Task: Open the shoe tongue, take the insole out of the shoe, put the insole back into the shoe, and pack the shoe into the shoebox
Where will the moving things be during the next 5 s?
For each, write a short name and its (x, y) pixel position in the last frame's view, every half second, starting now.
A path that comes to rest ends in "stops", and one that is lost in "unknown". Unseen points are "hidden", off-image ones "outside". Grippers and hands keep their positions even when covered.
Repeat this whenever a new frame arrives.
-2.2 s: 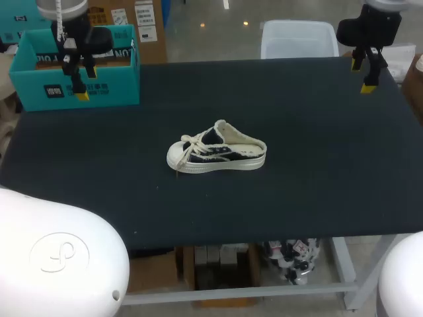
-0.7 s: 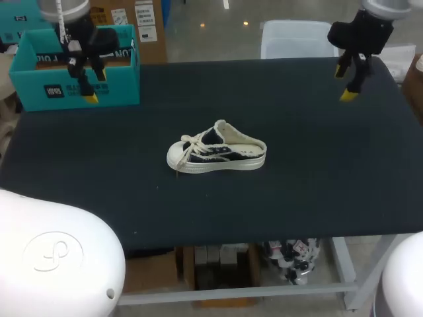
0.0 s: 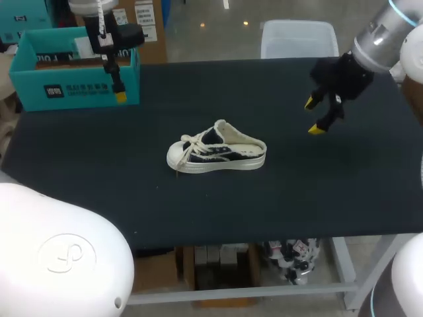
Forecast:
robot's left gripper: (120, 87) (124, 86) (151, 90) (160, 95) (167, 100) (173, 104) (184, 110) (188, 111) (194, 110) (208, 119) (215, 126)
robot's right gripper: (313, 117) (311, 119) (292, 127) (276, 143) (261, 150) (262, 149) (260, 152) (256, 154) stops

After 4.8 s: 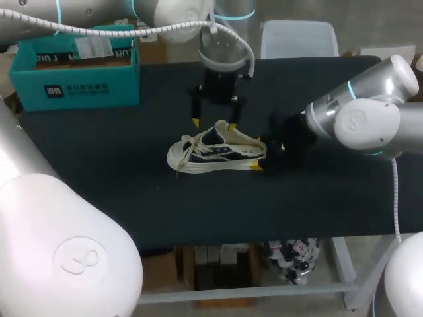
robot's left gripper: (214, 123) (215, 131) (207, 132) (185, 135) (184, 129) (210, 109) (215, 117) (221, 125) (223, 137) (223, 148) (223, 156)

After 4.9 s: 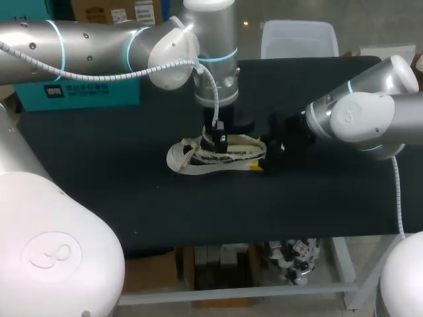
white and blue insole: (220, 155) (220, 156) (220, 156) (220, 156) (220, 156) (220, 155) (220, 154) (221, 152) (222, 150) (223, 148) (224, 145)
robot's left gripper: (223, 156) (223, 160) (222, 159) (222, 159) (221, 156) (220, 154) (220, 149) (220, 148) (222, 148) (226, 143) (229, 138)

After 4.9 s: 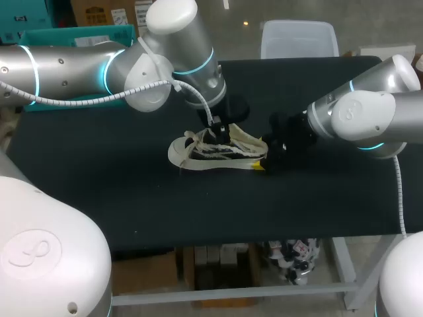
white and blue insole: (224, 146) (225, 144) (226, 141) (231, 137) (237, 129) (242, 120) (244, 114) (239, 108) (218, 108) (190, 118) (168, 129)
robot's left gripper: (228, 138) (230, 136) (230, 131) (229, 127) (233, 122) (237, 112) (239, 105) (235, 99) (213, 100) (181, 111) (155, 124)
robot's right gripper: (258, 155) (258, 155) (258, 155) (257, 155) (257, 155) (258, 155) (262, 151) (271, 138) (263, 119) (244, 113) (231, 121)

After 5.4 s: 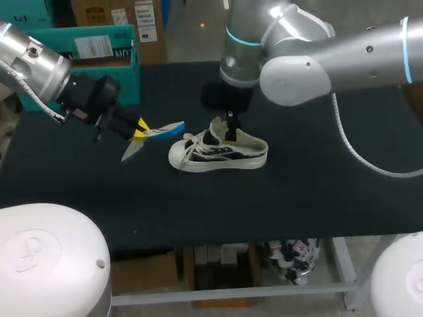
navy and white canvas shoe: (217, 149) (218, 149) (222, 149) (225, 148) (225, 147) (223, 151) (227, 152) (230, 152) stops
white and blue insole: (152, 137) (152, 140) (157, 139) (164, 133) (169, 125) (167, 124) (169, 125) (178, 131) (196, 137) (214, 143) (213, 137)
robot's left gripper: (144, 131) (143, 135) (149, 133) (158, 125) (163, 118) (163, 115) (163, 116) (170, 121) (192, 127) (210, 132) (211, 127)
robot's right gripper: (229, 129) (228, 131) (234, 131) (239, 129) (240, 133) (237, 141) (240, 144) (244, 140) (260, 135) (266, 130) (278, 137)

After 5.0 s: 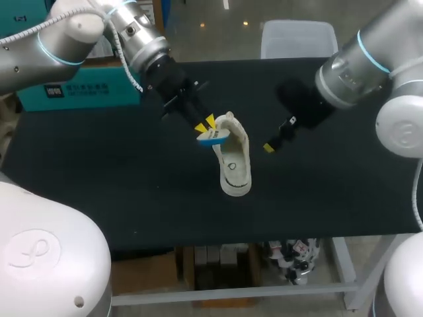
white and blue insole: (213, 137) (212, 146) (211, 153) (214, 154) (217, 156) (217, 158) (218, 159) (222, 160) stops
robot's left gripper: (211, 127) (212, 132) (212, 142) (218, 140) (222, 144) (222, 145) (221, 147) (226, 148) stops
robot's right gripper: (278, 137) (275, 141) (267, 140) (271, 139) (272, 145) (279, 151) (271, 154) (257, 156) (250, 154) (245, 153) (245, 149)

